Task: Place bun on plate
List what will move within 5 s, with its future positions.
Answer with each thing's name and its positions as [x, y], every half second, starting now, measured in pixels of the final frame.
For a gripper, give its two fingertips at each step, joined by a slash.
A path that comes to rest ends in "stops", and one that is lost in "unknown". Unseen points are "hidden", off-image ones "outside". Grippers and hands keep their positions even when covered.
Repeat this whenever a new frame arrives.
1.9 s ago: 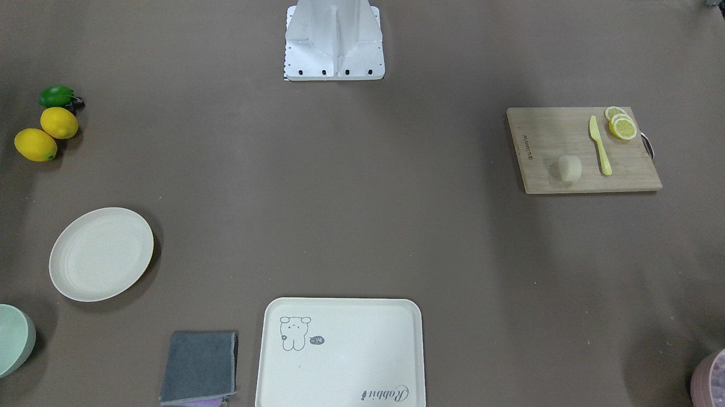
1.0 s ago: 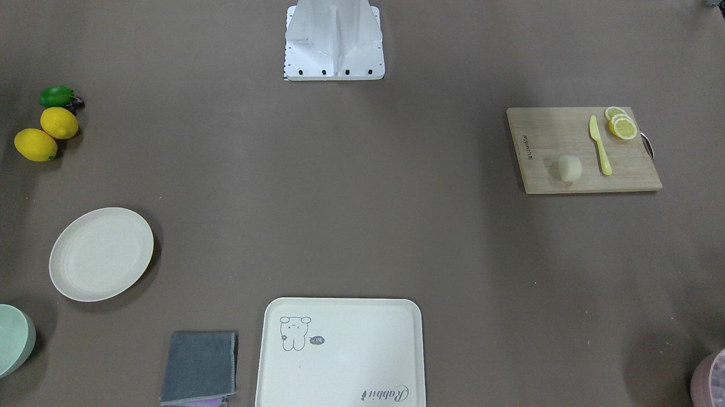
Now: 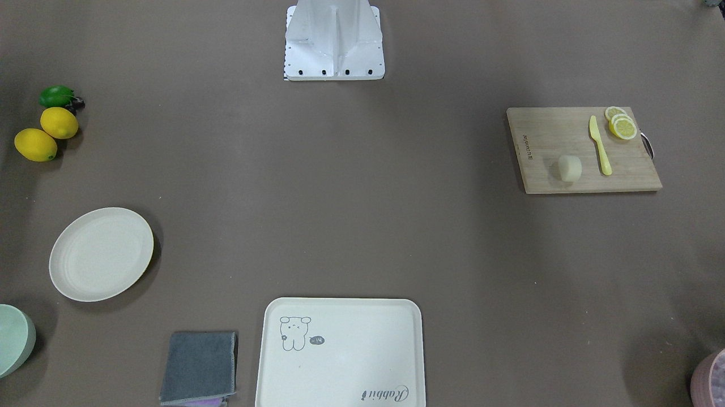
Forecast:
round cream plate: [101, 254] [101, 254] [101, 254] [101, 254] [101, 254] [101, 254] [101, 254] [129, 258] [176, 249] [263, 211] [319, 187]
robot's left gripper: outside outside outside/[714, 144] outside/[713, 145] outside/[714, 145] outside/[714, 145] outside/[714, 146] outside/[714, 146] outside/[713, 147] [682, 162]/[646, 157] [612, 156]/[579, 153]
robot's right gripper: outside outside outside outside [26, 265]/outside [40, 265]/[3, 267] [50, 265]/[21, 268] [46, 269]/[43, 270] [140, 255]/[137, 255] [242, 204]/[240, 204] [276, 185]/[274, 185]

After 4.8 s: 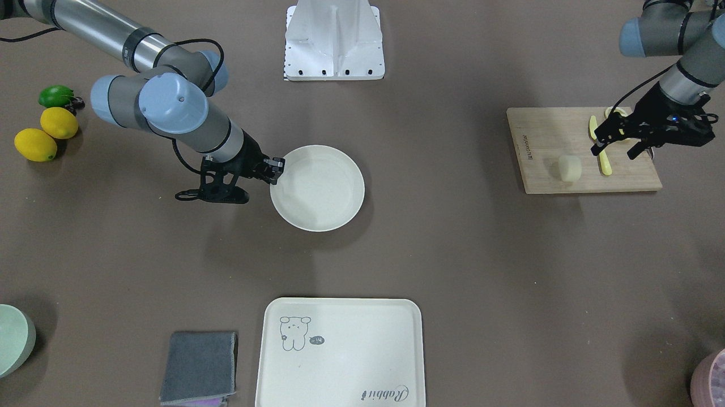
pale bun: [569, 168] [569, 168] [567, 169] [543, 176] [519, 182] [472, 186] [375, 185] [338, 183] [330, 181] stops
robot's left gripper: [628, 157]/[595, 154] [596, 161]/[563, 158] [582, 169]/[553, 166] [567, 171]/[561, 170] [541, 179]/[535, 178] [454, 192]/[446, 191] [360, 188]/[351, 188] [331, 189]/[321, 189] [329, 188]/[317, 188] [342, 187]/[306, 187] [436, 192]/[393, 188]
robot's right gripper: [267, 188]/[266, 188] [280, 183]/[278, 183] [282, 181]/[277, 181] [293, 181]/[262, 183] [276, 191]/[237, 191] [210, 220]/[168, 221] [113, 242]/[67, 246] [63, 241]/[15, 246] [55, 238]/[7, 243] [50, 239]/[1, 244] outside

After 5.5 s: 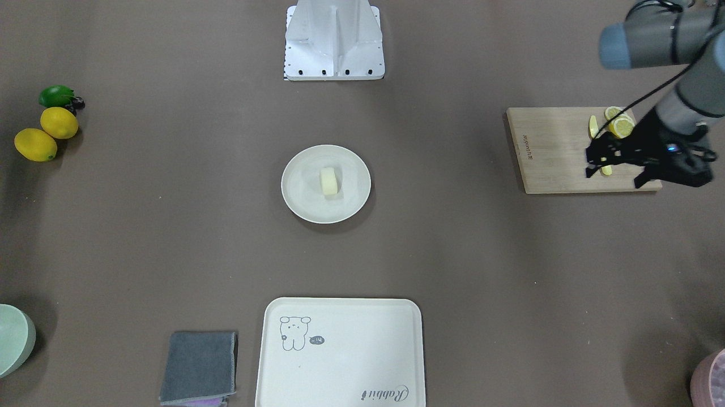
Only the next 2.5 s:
robot's left gripper: [631, 186]/[587, 177] outside/[701, 154] outside/[705, 152] stops

